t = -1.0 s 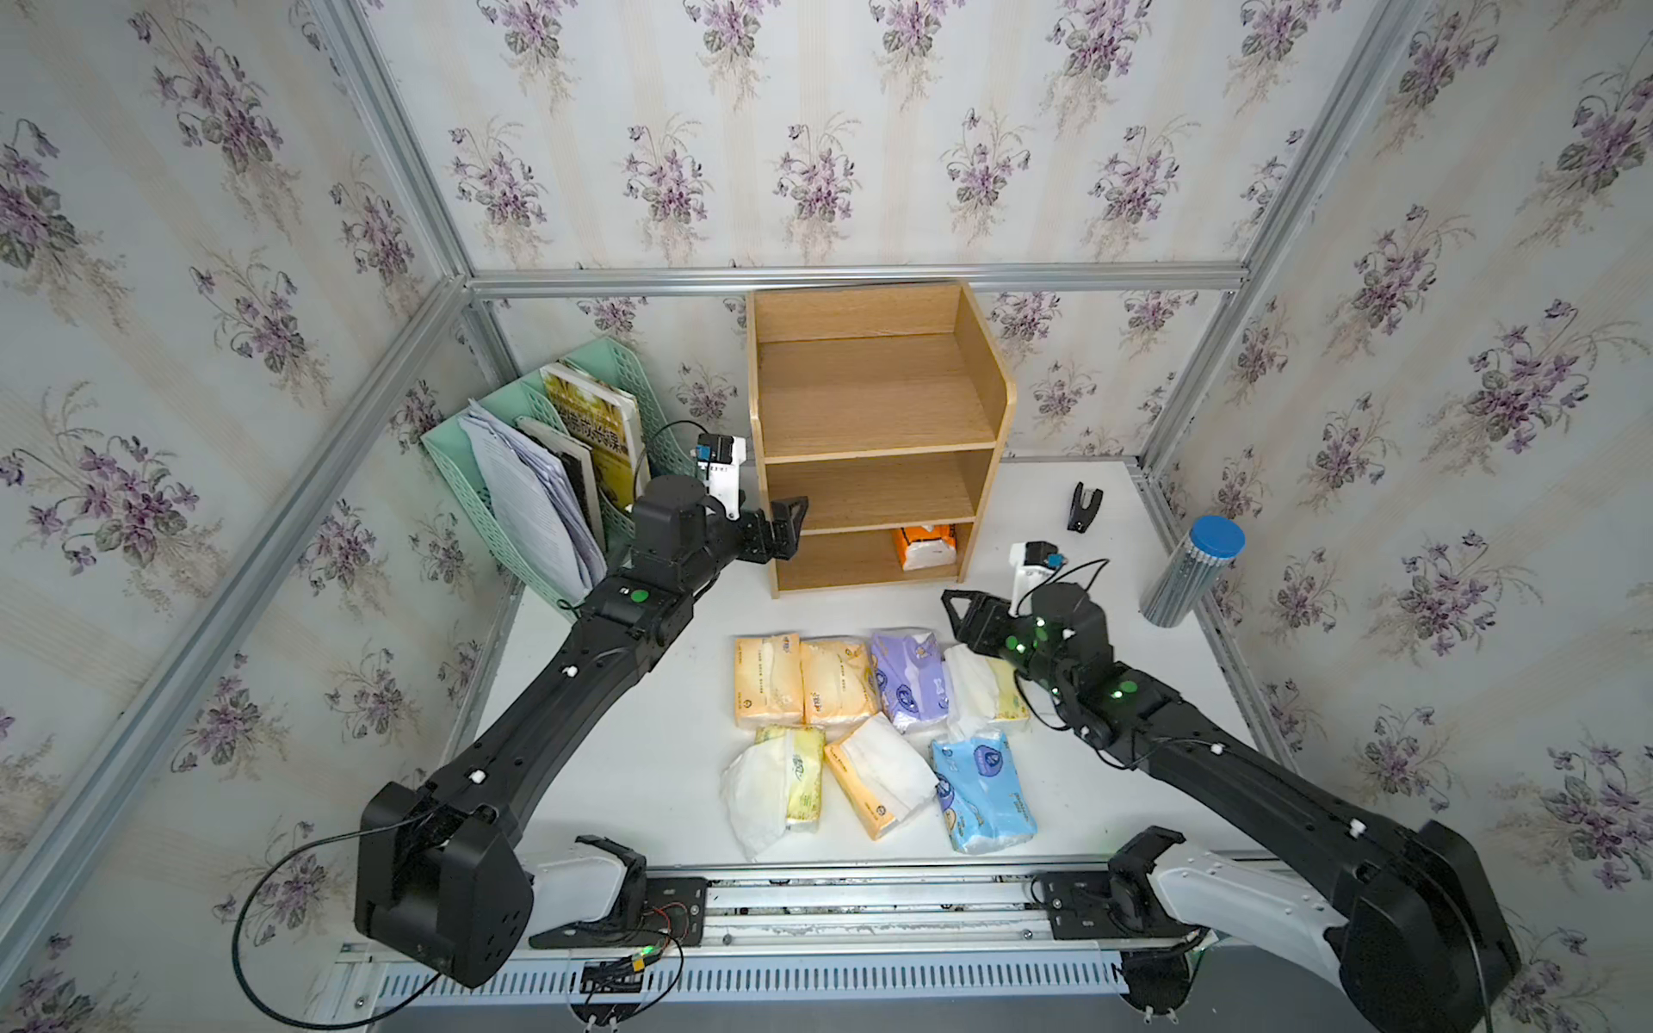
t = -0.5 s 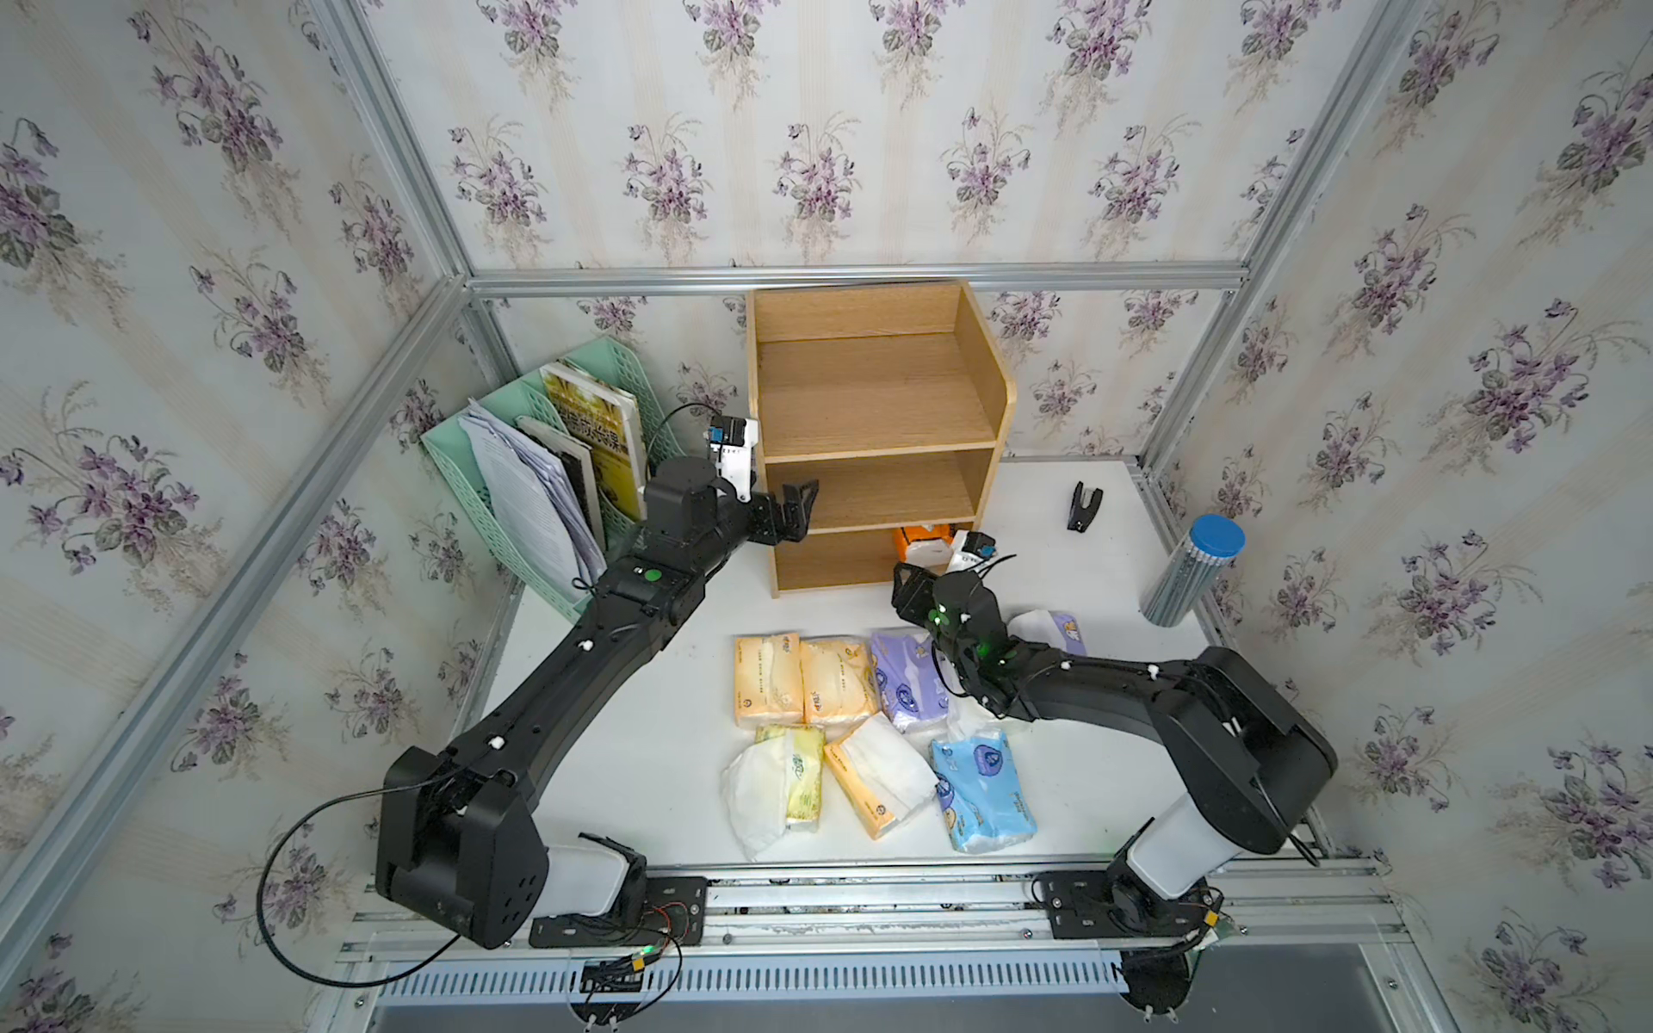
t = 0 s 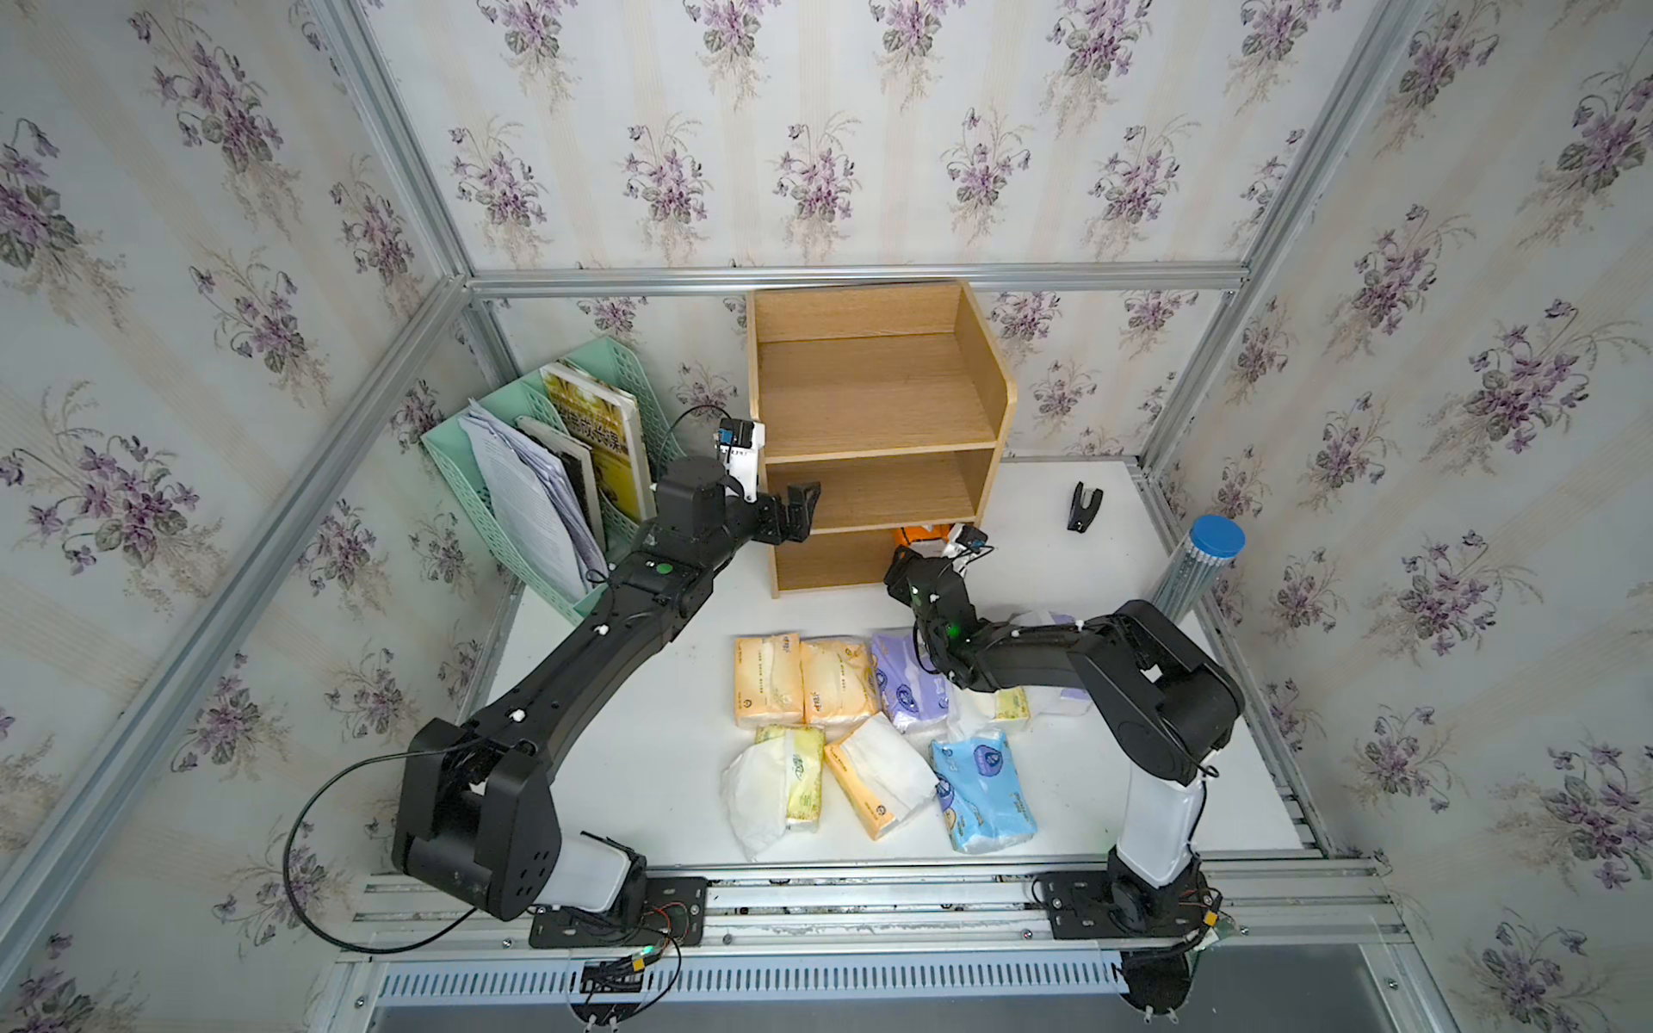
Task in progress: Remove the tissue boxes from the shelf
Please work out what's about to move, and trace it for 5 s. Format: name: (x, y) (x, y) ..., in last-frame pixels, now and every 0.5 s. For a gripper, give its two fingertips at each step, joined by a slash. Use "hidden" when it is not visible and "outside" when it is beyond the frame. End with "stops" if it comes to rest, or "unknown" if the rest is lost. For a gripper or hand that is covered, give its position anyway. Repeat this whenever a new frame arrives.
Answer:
orange tissue pack: (925, 540) (922, 537) (920, 535) (920, 535) (920, 535) (920, 529) (920, 522) (907, 535) (903, 559) (905, 584) (914, 593)
robot's left gripper: (760, 477)/(819, 487) (762, 478)/(821, 489) (764, 481)/(822, 493) (762, 482)/(821, 495) (762, 471)/(822, 483) (766, 467)/(825, 478) (769, 471)/(827, 483) (769, 477)/(827, 489) (758, 491)/(817, 503) (750, 496)/(811, 507) (739, 505)/(803, 516)
robot's right gripper: (899, 549)/(927, 566) (897, 537)/(918, 550) (899, 544)/(901, 545) (871, 572)/(873, 573) (886, 546)/(930, 567) (896, 532)/(939, 555) (915, 512)/(931, 524) (917, 539)/(919, 540) (911, 584)/(914, 585) (949, 614)/(951, 614) (965, 612)/(997, 619)

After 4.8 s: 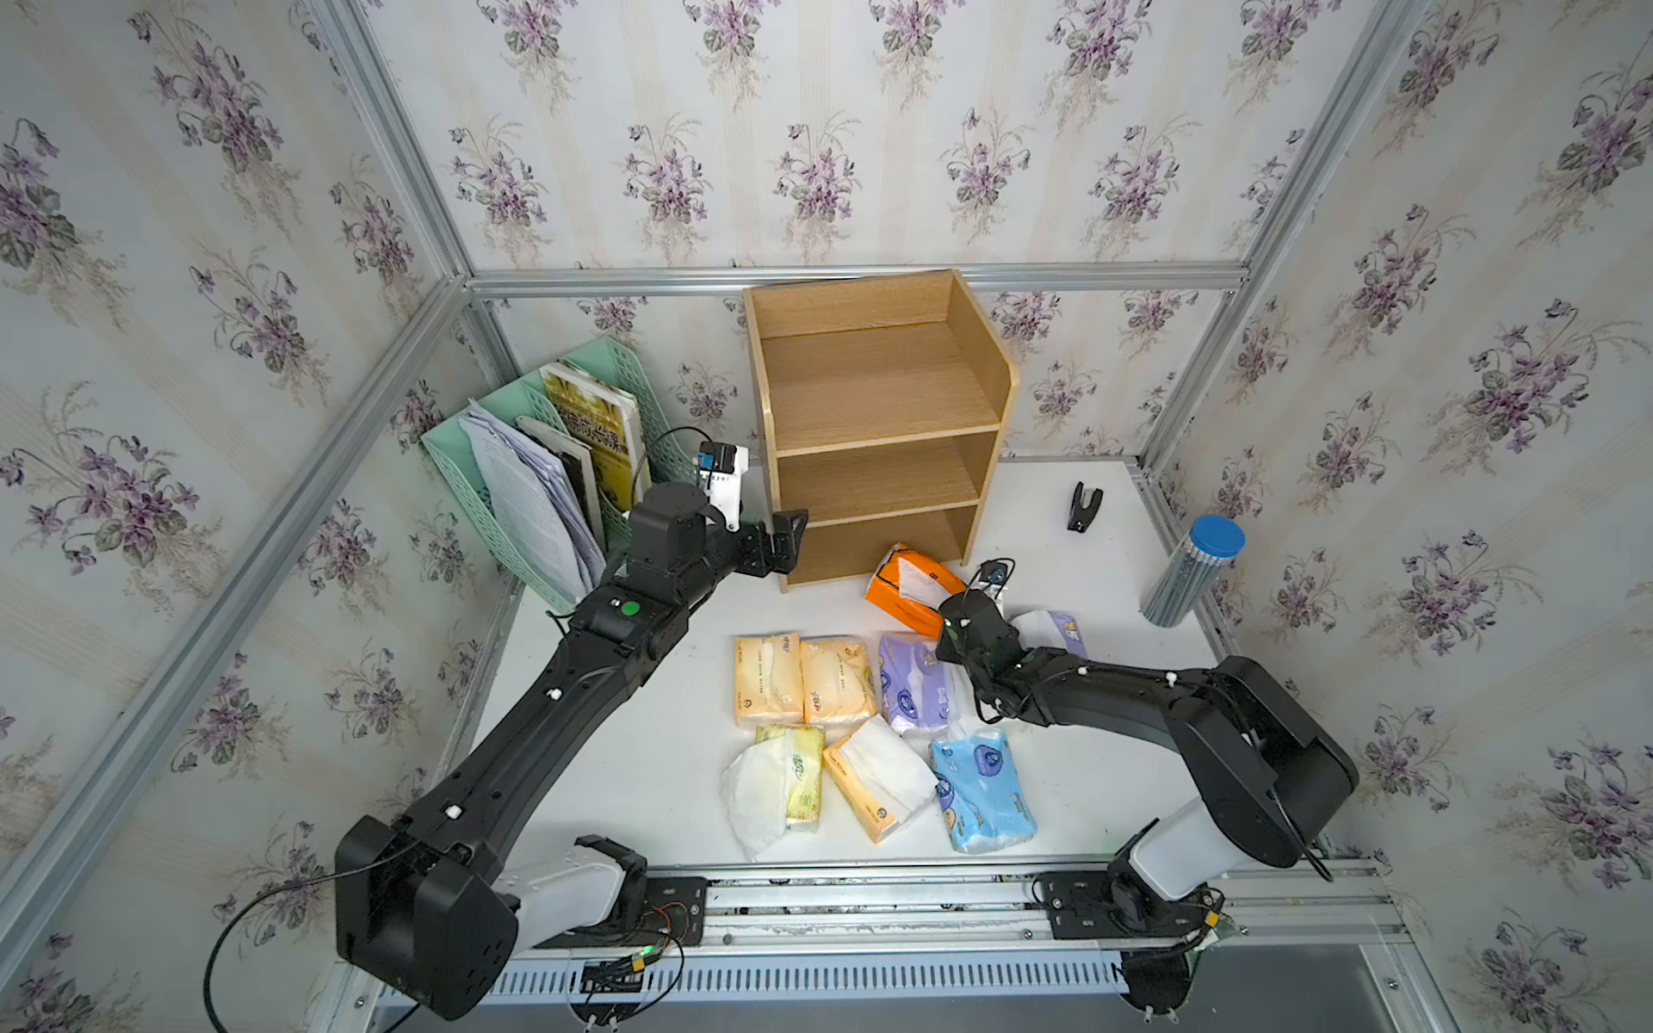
robot's left gripper: (743, 504)/(806, 514) (742, 506)/(807, 516) (742, 508)/(806, 519) (743, 512)/(807, 522) (688, 508)/(759, 514) (616, 578)/(686, 578) (599, 592)/(667, 589) (602, 614)/(669, 611) (623, 590)/(686, 592) stops
robot's right gripper: (962, 619)/(967, 620) (947, 574)/(984, 582) (889, 564)/(923, 565) (873, 590)/(903, 584) (934, 540)/(997, 539) (1100, 585)/(1170, 609) (1098, 596)/(1165, 619) (1096, 602)/(1162, 624) (1080, 598)/(1144, 614) (1068, 585)/(1132, 597) (1048, 587)/(1110, 590)

